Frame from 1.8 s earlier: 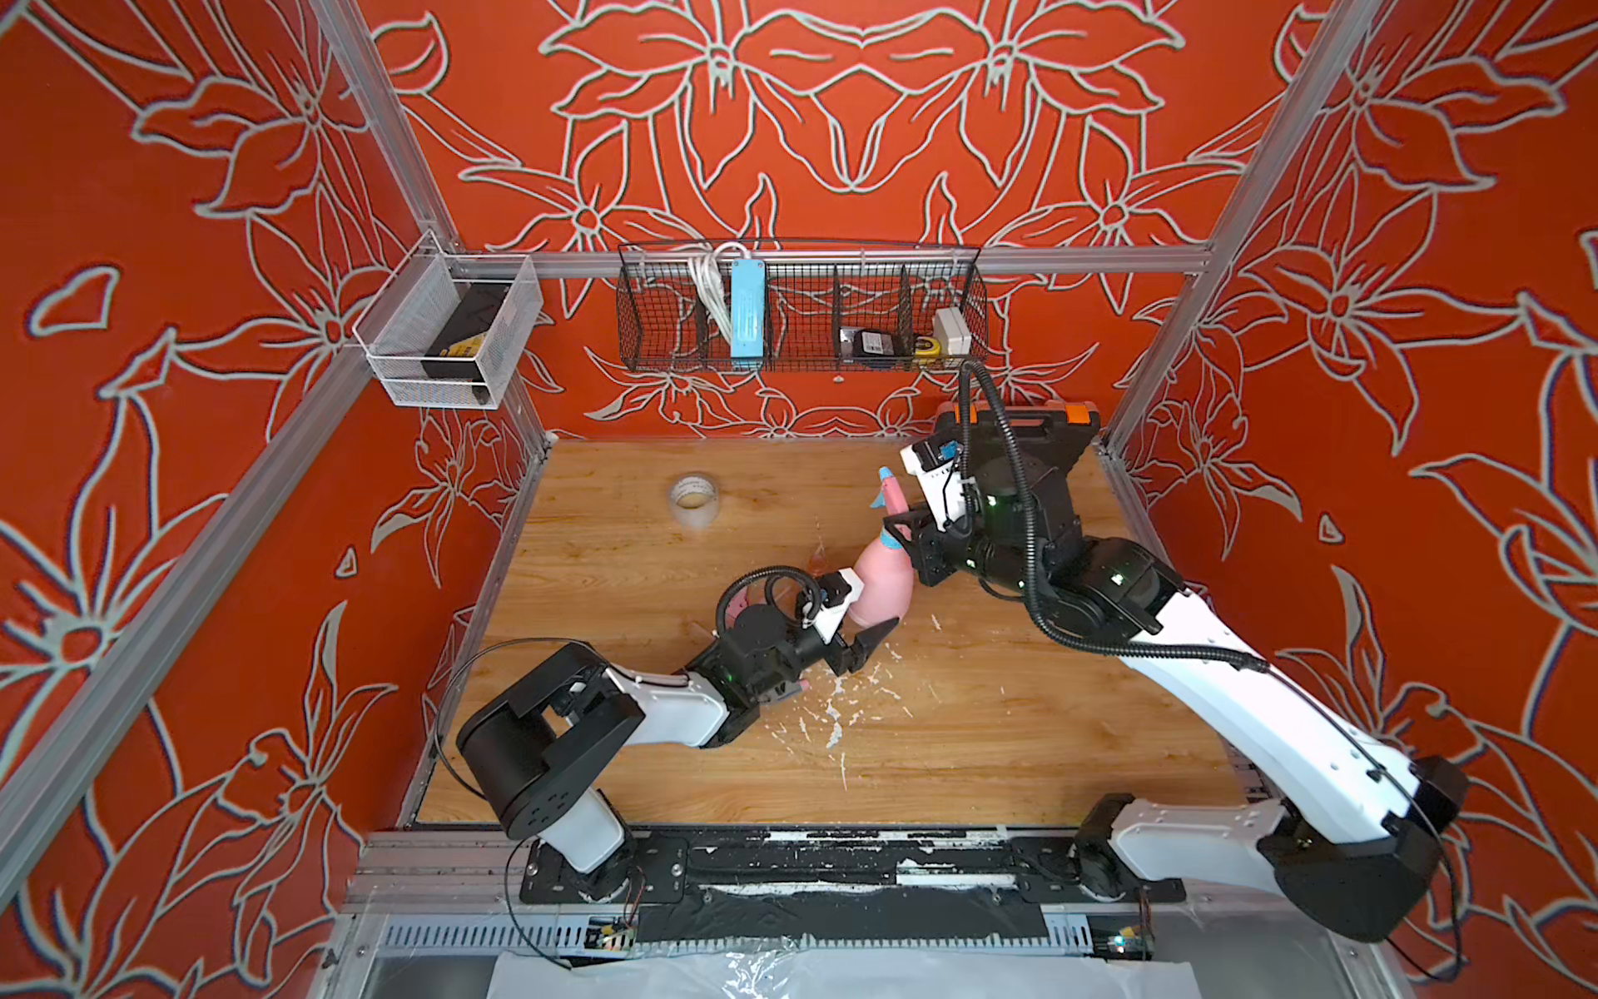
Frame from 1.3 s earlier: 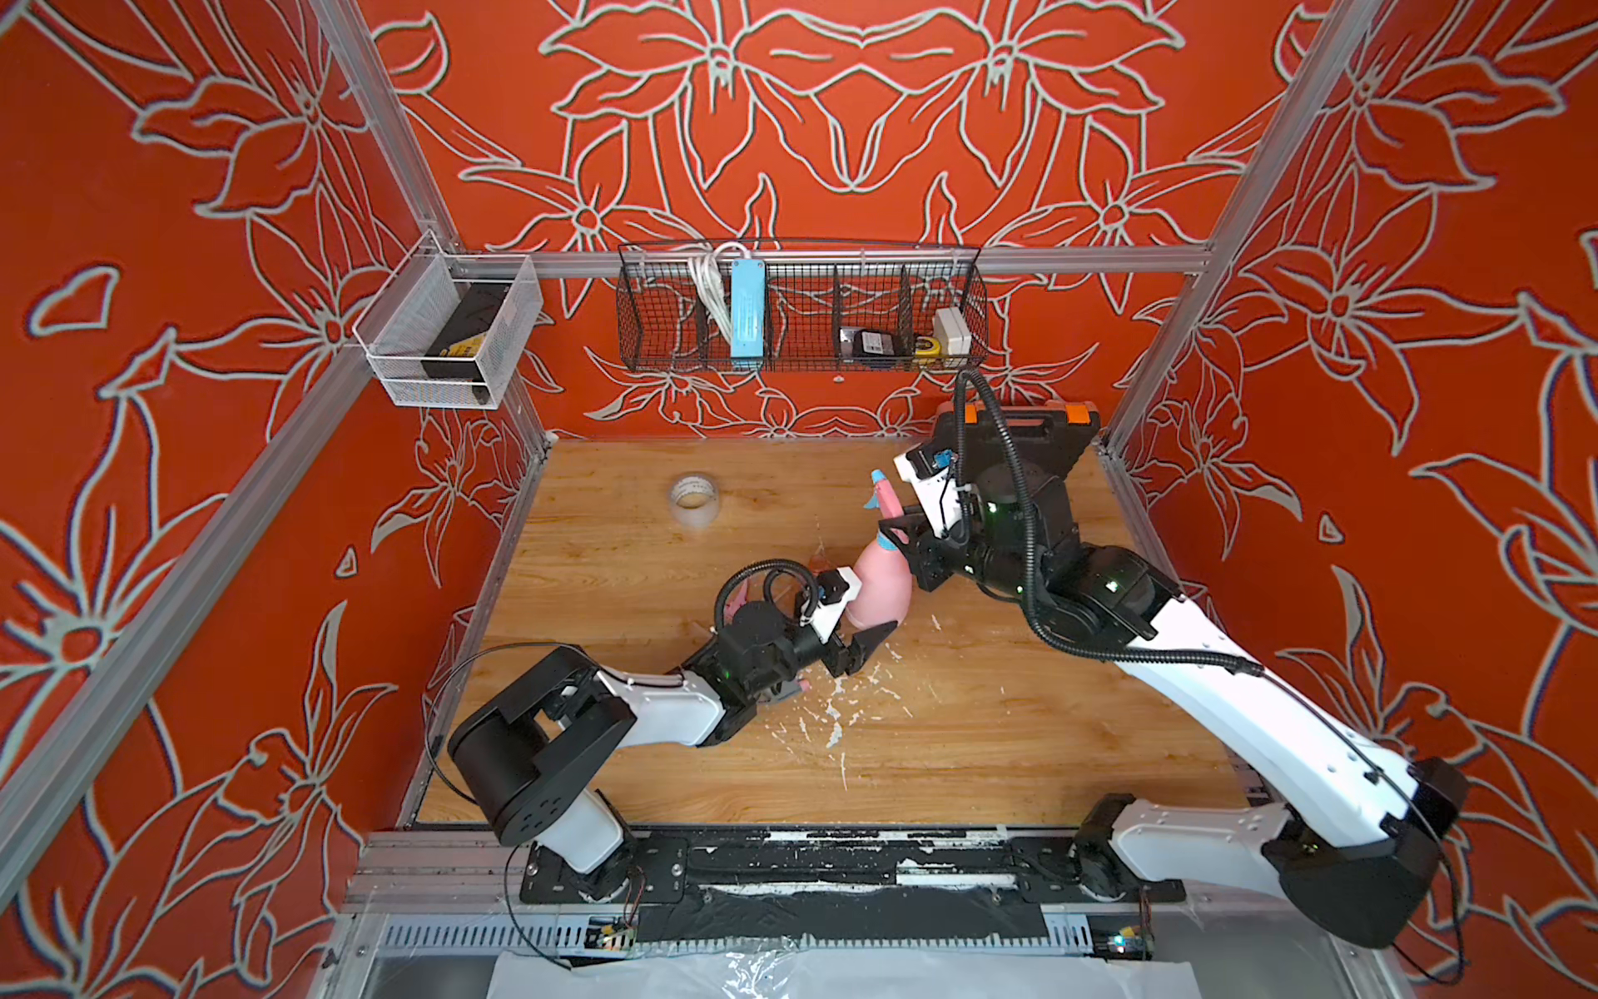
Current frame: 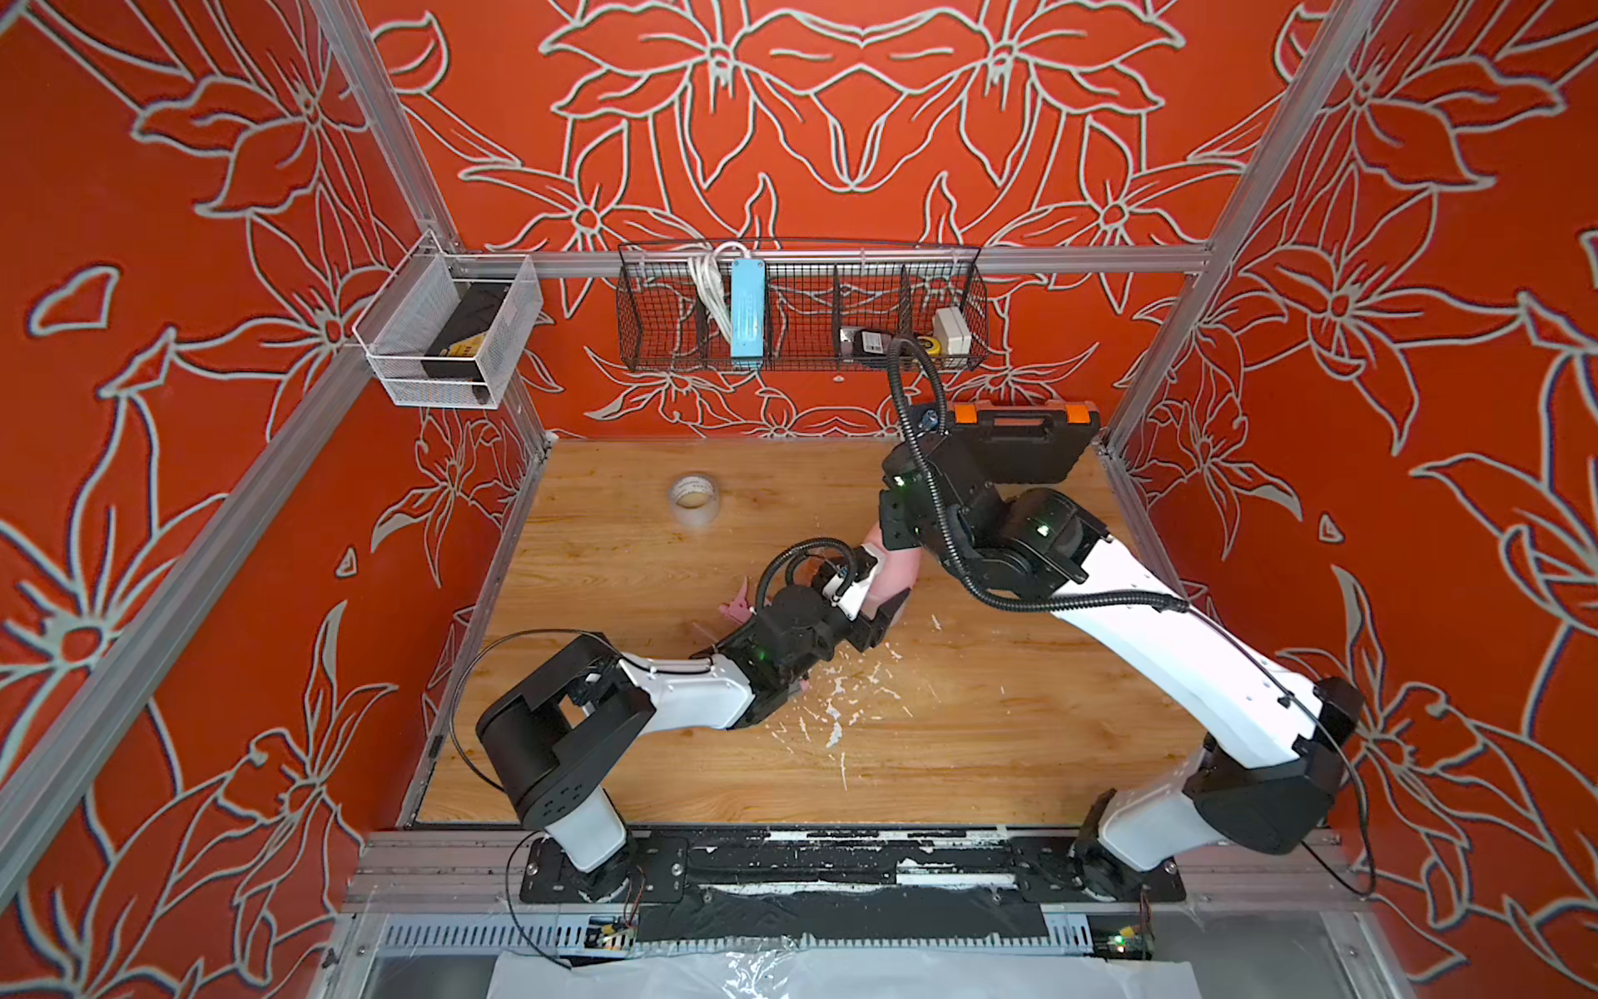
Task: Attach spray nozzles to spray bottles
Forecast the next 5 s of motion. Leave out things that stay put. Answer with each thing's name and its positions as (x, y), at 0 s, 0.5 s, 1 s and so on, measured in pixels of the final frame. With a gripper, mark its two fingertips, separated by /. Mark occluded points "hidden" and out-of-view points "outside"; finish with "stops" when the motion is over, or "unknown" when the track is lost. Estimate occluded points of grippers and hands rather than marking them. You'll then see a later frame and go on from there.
pink and blue spray nozzle: hidden (899, 470) (896, 468) (894, 470) (896, 471) (899, 476) (910, 482) (918, 490) (916, 502) stops
right gripper: (886, 529)/(904, 507) (889, 517)/(906, 495) (889, 515)/(909, 498) (893, 525)/(917, 510) (874, 515)/(903, 500) (894, 506)/(920, 494) (884, 502)/(914, 490) (875, 497)/(908, 483) (873, 490)/(905, 472) (885, 509)/(915, 492) (898, 506)/(925, 489)

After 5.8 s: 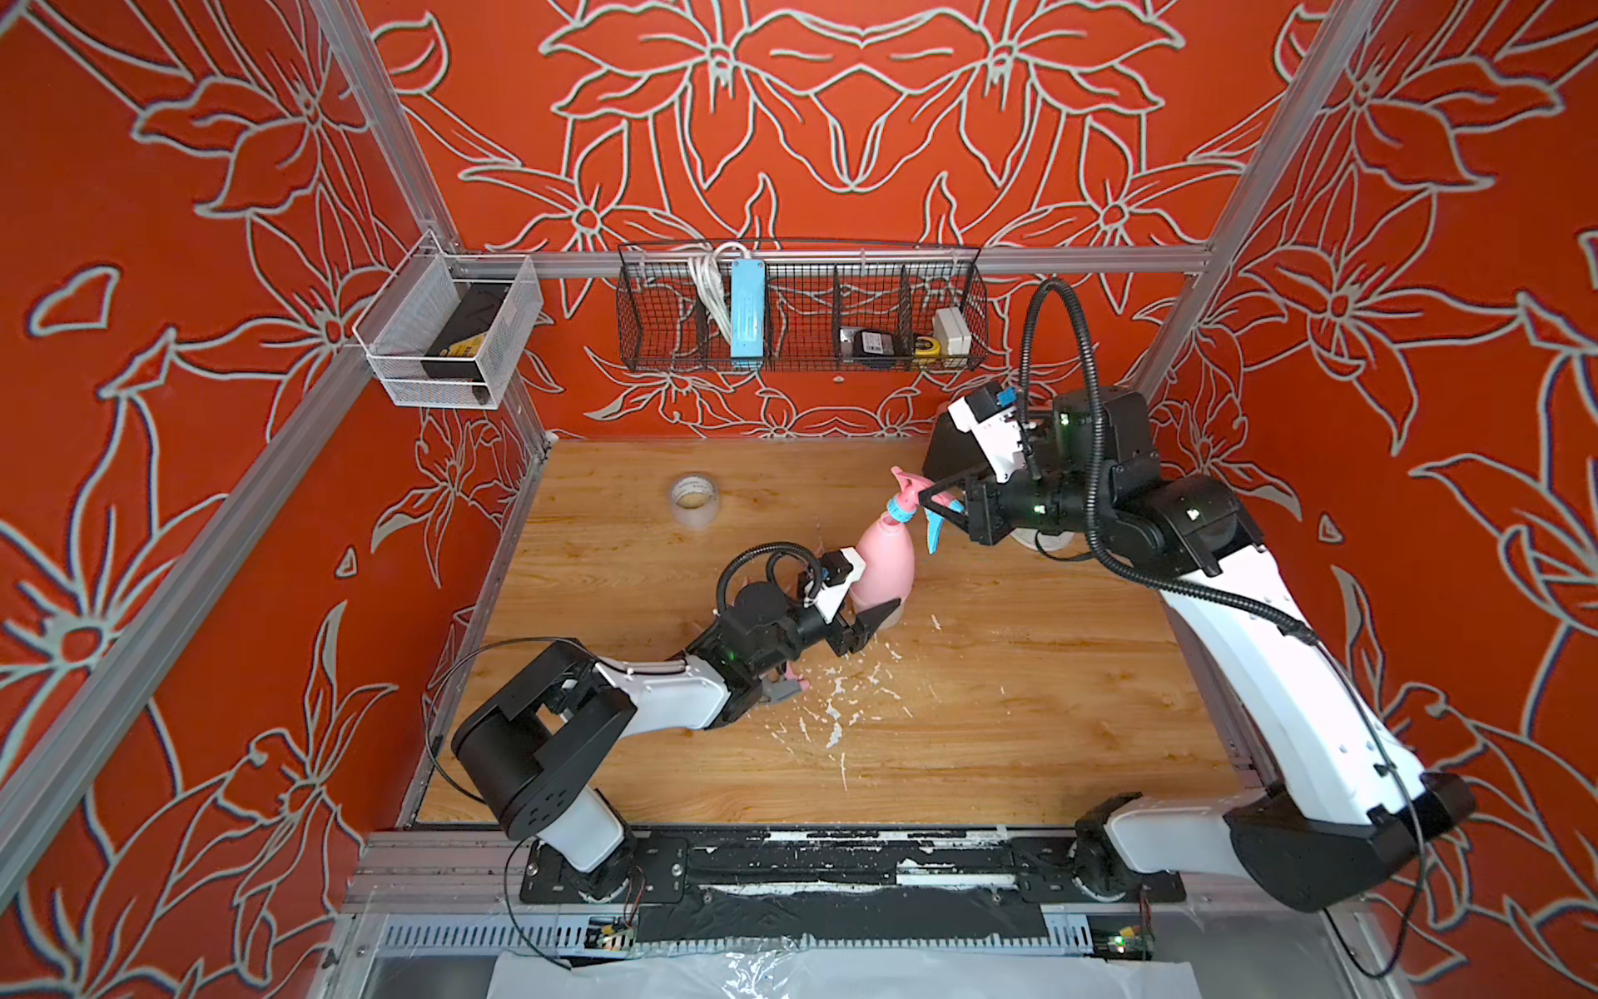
pink and blue spray nozzle: (919, 499) (913, 506) (906, 511) (900, 516) (896, 515) (891, 512) (886, 502) (886, 497) (885, 501) (884, 511) (892, 516)
right gripper: (919, 499)/(939, 485) (913, 504)/(933, 489) (906, 508)/(926, 493) (900, 513)/(920, 496) (894, 512)/(913, 496) (889, 509)/(906, 495) (881, 509)/(896, 492) (884, 522)/(901, 499) (861, 540)/(883, 517) (880, 547)/(905, 528) (895, 539)/(920, 517)

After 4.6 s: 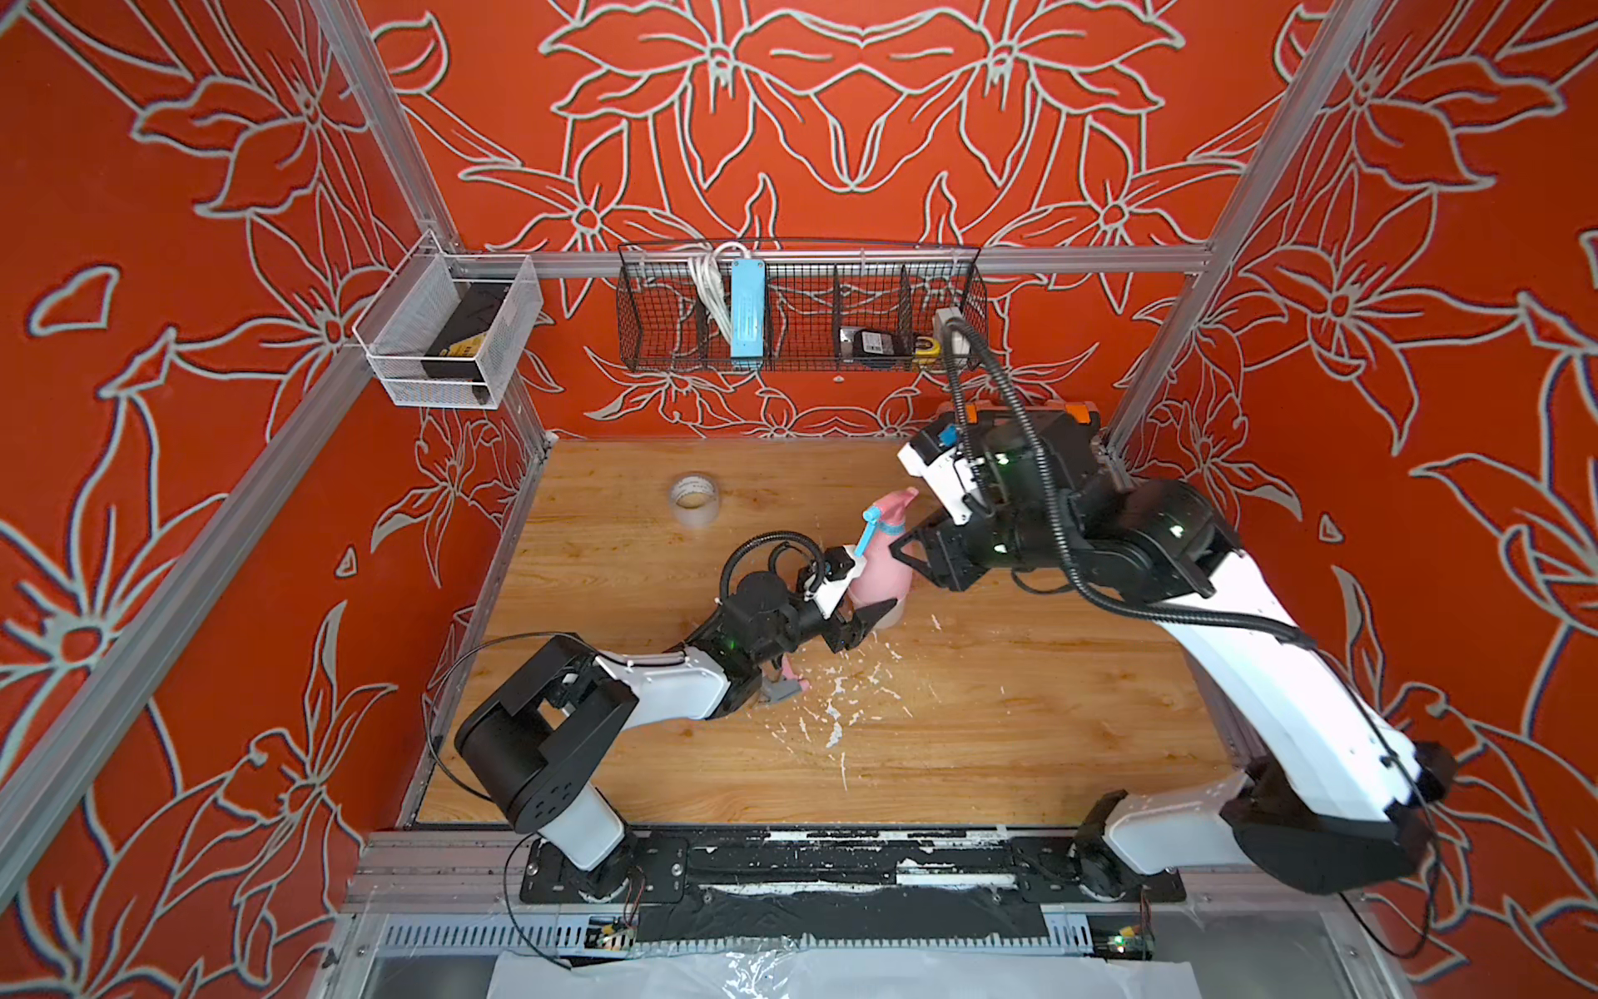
opaque pink spray bottle: (881, 569) (891, 574) (894, 577) (896, 578) (893, 570) (885, 547) (879, 536) (878, 544) (877, 553) stops
pink and blue spray nozzle: (884, 514) (894, 517) (889, 519) (883, 521) (881, 512) (876, 486) (872, 473) (868, 483) (855, 493) stops
left gripper: (899, 599)/(864, 572) (906, 609)/(874, 579) (909, 614)/(876, 582) (908, 617)/(876, 583) (904, 607)/(873, 575) (893, 583)/(864, 556) (886, 569)/(857, 545) (883, 577)/(859, 551) stops
right gripper: (889, 547)/(914, 529) (896, 537)/(921, 514) (886, 532)/(914, 512) (882, 535)/(911, 516) (882, 524)/(910, 507) (875, 496)/(904, 485) (872, 484)/(900, 473) (876, 475)/(904, 462) (871, 478)/(901, 461) (862, 522)/(892, 503) (869, 552)/(899, 537)

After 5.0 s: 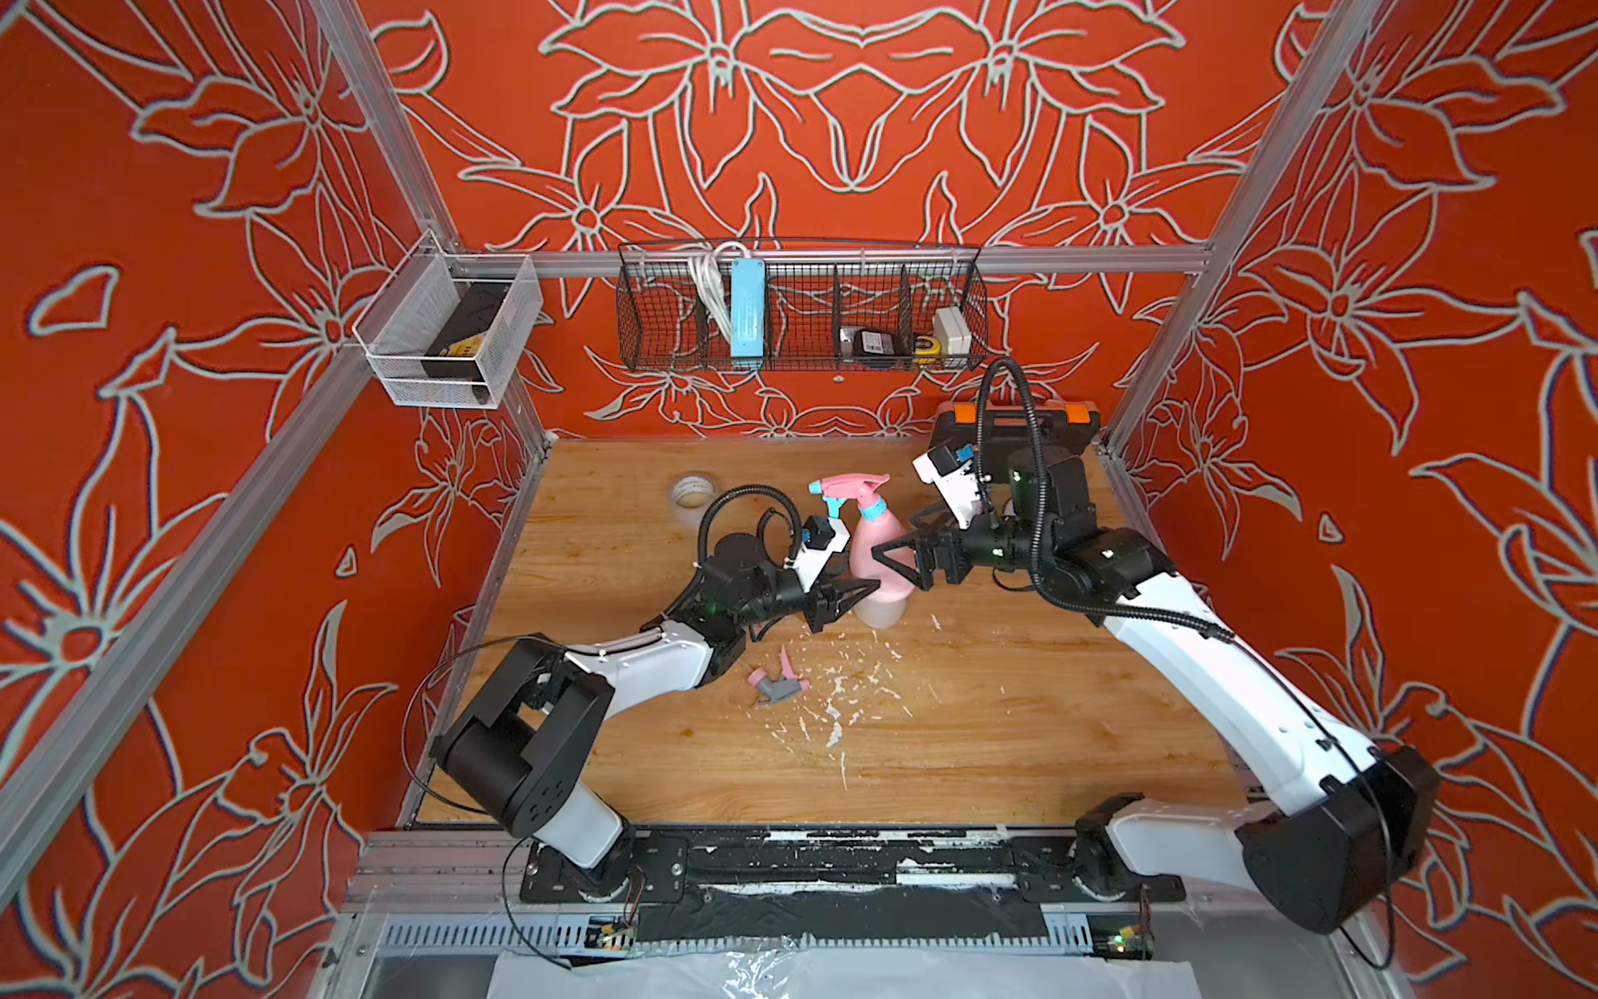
opaque pink spray bottle: (881, 557) (886, 562) (886, 564) (891, 567) (896, 567) (899, 562) (885, 585) (875, 627) stops
pink and blue spray nozzle: (851, 495) (849, 502) (854, 497) (866, 495) (884, 490) (911, 490) (928, 521) (938, 568) (951, 570) (987, 560) (993, 573)
translucent white spray bottle: (881, 592) (881, 592) (881, 592) (881, 592) (881, 592) (881, 592) (869, 568) (834, 506) (804, 463) (791, 451) (775, 451)
left gripper: (879, 584)/(861, 559) (881, 587)/(864, 562) (876, 587)/(864, 564) (879, 587)/(866, 564) (881, 582)/(869, 562) (884, 574)/(864, 554) (878, 567)/(857, 545) (870, 564)/(841, 536) (844, 562)/(815, 543) (796, 556)/(766, 552) (769, 555)/(739, 559)
right gripper: (869, 552)/(899, 537) (854, 542)/(886, 527) (859, 534)/(891, 519) (866, 532)/(899, 519) (881, 532)/(911, 519) (896, 529)/(926, 517) (903, 528)/(932, 518) (908, 534)/(936, 523) (924, 539)/(951, 526) (968, 531)/(989, 517) (985, 543)/(1003, 527)

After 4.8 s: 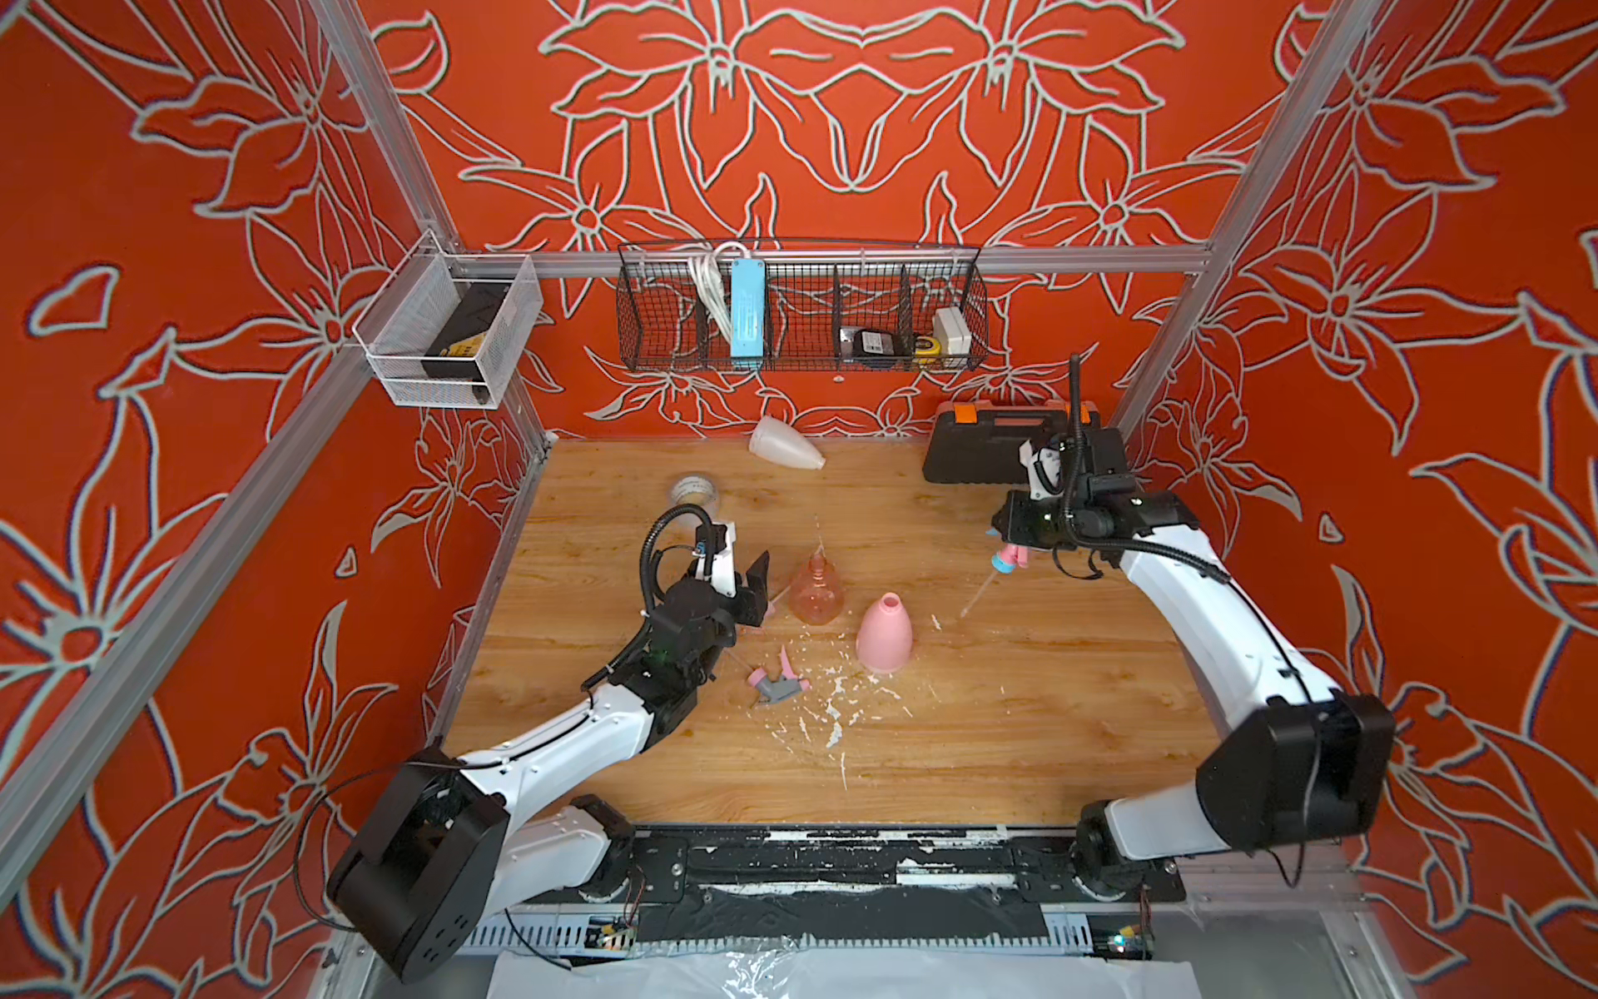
opaque pink spray bottle: (884, 632) (884, 632) (884, 632) (884, 632) (884, 633) (884, 636) (892, 631) (933, 599) (943, 593) (931, 595) (917, 593)
pink and blue spray nozzle: (1009, 554) (970, 601) (954, 619) (954, 619) hidden hidden hidden (954, 619) stops
translucent white spray bottle: (784, 445) (763, 461) (741, 473) stops
left gripper: (767, 552)/(737, 557) (772, 559)/(742, 562) (776, 568)/(746, 569) (776, 576)/(748, 576) (779, 582)/(750, 579) (783, 584)/(753, 579) (805, 589)/(772, 579) (883, 623)/(852, 588) (920, 641)/(891, 593) stops
right gripper: (994, 527)/(1011, 512) (971, 566)/(990, 549) (934, 573)/(959, 555) (891, 583)/(917, 570) (868, 597)/(895, 587) (867, 595)/(893, 588) (879, 584)/(904, 579) (929, 547)/(956, 540) (940, 536)/(969, 527) (925, 538)/(955, 528) (929, 554)/(956, 541)

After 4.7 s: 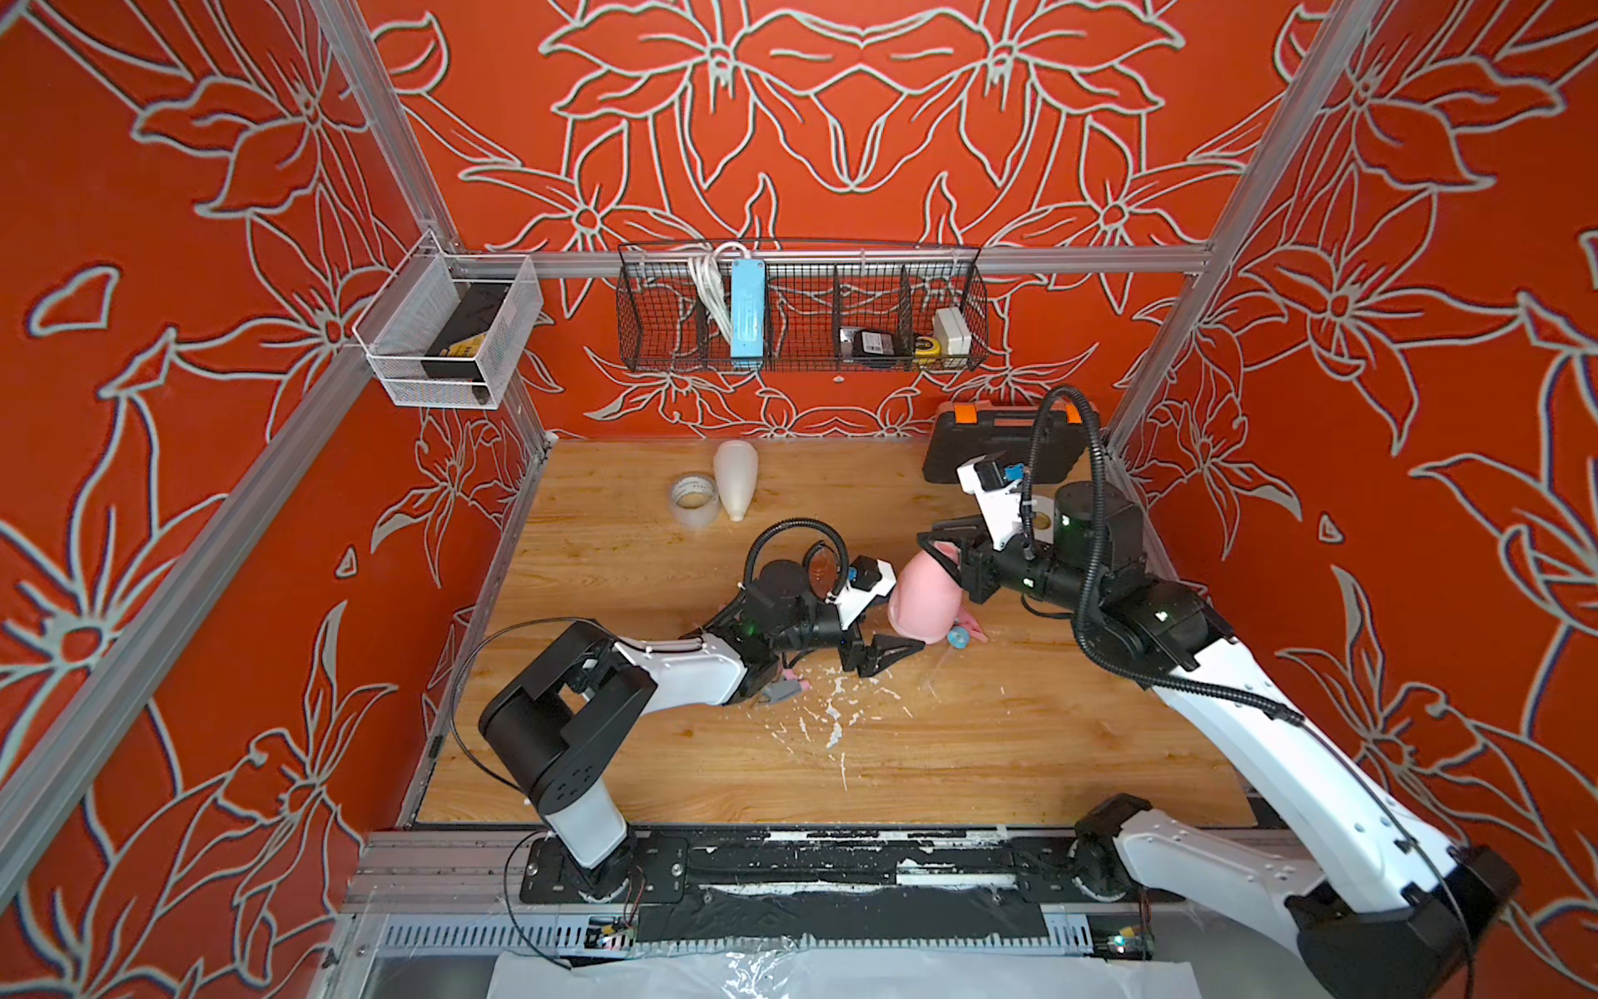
opaque pink spray bottle: (926, 594) (911, 593) (896, 591) (881, 589) (880, 587) (879, 585) (881, 584) (904, 547) (929, 557) (944, 552) (942, 543)
pink and blue spray nozzle: (954, 619) (954, 619) (954, 619) (954, 619) (954, 619) (954, 619) (954, 617) (971, 554) (1006, 395) (949, 380) (949, 369)
left gripper: (924, 642)/(896, 594) (913, 639)/(884, 596) (902, 637)/(871, 598) (891, 634)/(859, 599) (891, 632)/(858, 597) (891, 630)/(857, 595) (895, 629)/(858, 594) (919, 592)/(881, 557) (946, 602)/(909, 569) (961, 597)/(924, 564) (959, 588)/(919, 556)
right gripper: (919, 537)/(949, 527) (935, 565)/(961, 550) (952, 594)/(972, 574) (969, 622)/(984, 597) (954, 622)/(970, 596) (939, 622)/(957, 595) (938, 622)/(954, 596) (966, 572)/(979, 547) (1004, 430)/(1024, 417) (951, 407)/(974, 397) (947, 394)/(972, 384)

